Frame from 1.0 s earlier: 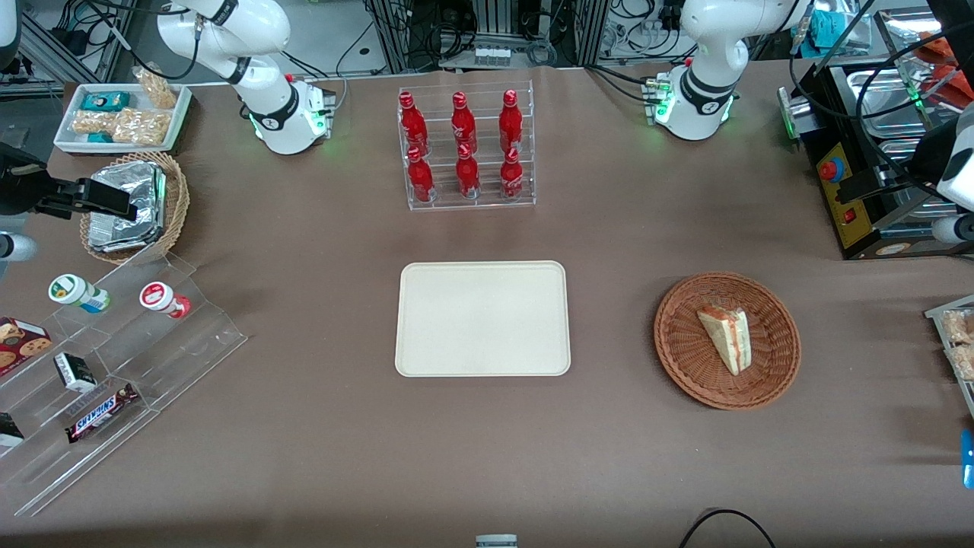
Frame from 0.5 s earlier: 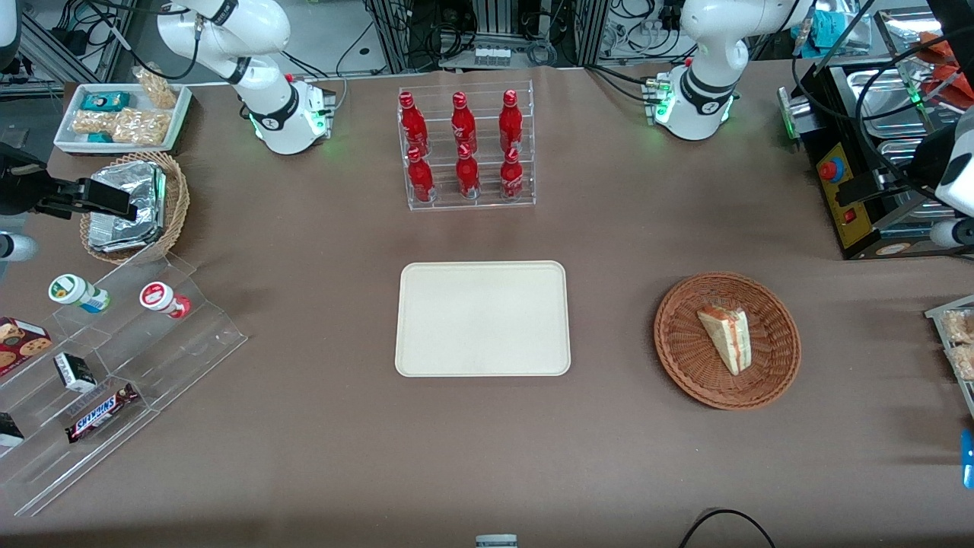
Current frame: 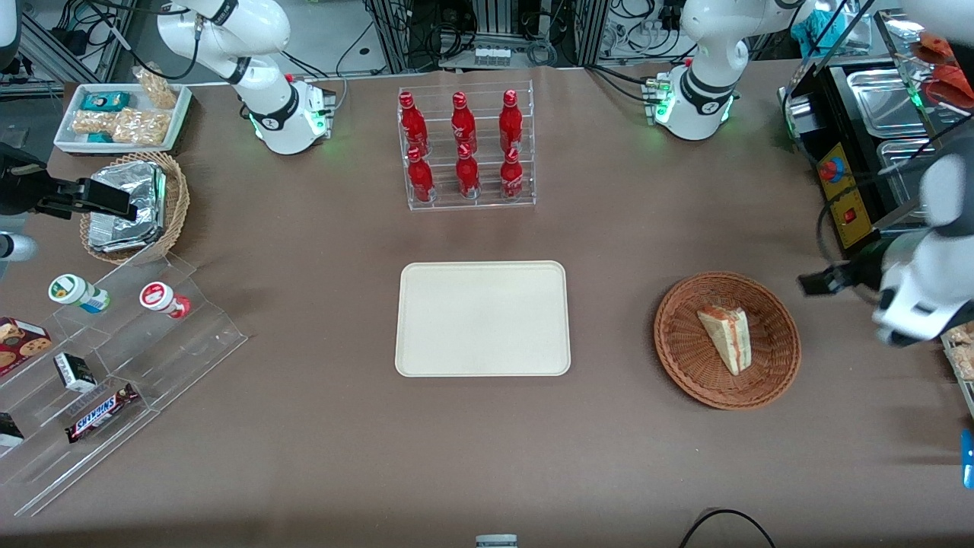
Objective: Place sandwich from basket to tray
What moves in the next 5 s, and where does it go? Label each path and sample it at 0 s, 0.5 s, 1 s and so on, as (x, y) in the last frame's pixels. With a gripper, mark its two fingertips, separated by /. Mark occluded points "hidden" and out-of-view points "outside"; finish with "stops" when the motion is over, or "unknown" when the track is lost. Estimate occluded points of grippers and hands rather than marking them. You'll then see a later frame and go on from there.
wedge sandwich: (727, 338) (727, 338) (727, 338) (728, 339) (717, 336) (674, 329) (544, 320) (483, 311) stops
gripper: (802, 282)/(850, 262) (757, 329)/(792, 305) (731, 340)/(764, 318) (714, 337)/(745, 317) (721, 329)/(734, 319) (667, 313)/(676, 310) (545, 303)/(552, 302) (481, 291)/(490, 290) (472, 297)/(495, 294) (485, 321)/(527, 310) (601, 306)/(650, 294)

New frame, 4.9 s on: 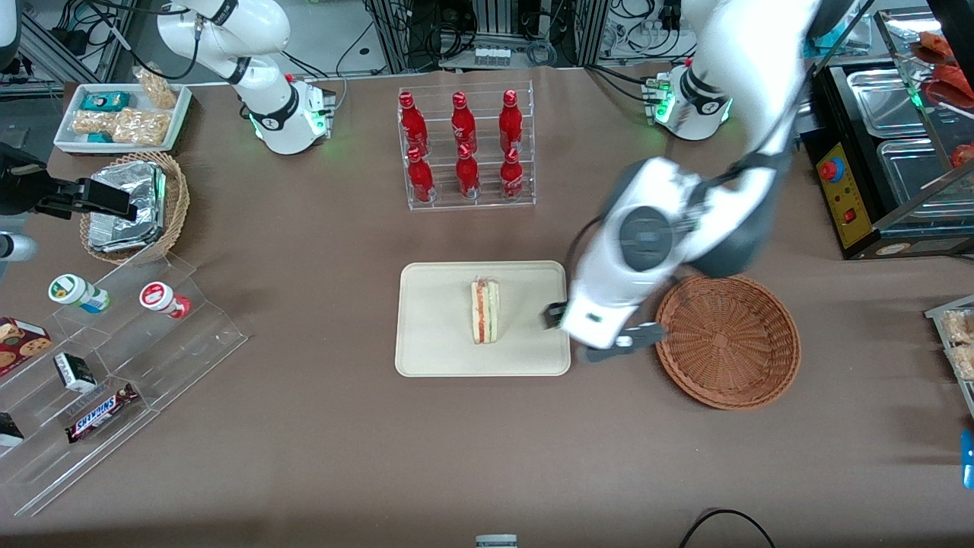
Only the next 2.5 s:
gripper: (560, 323)/(607, 308) (735, 261)/(789, 255) (815, 202)/(880, 196) (809, 191)/(874, 186) (801, 181)/(865, 174) (802, 181)/(865, 172)

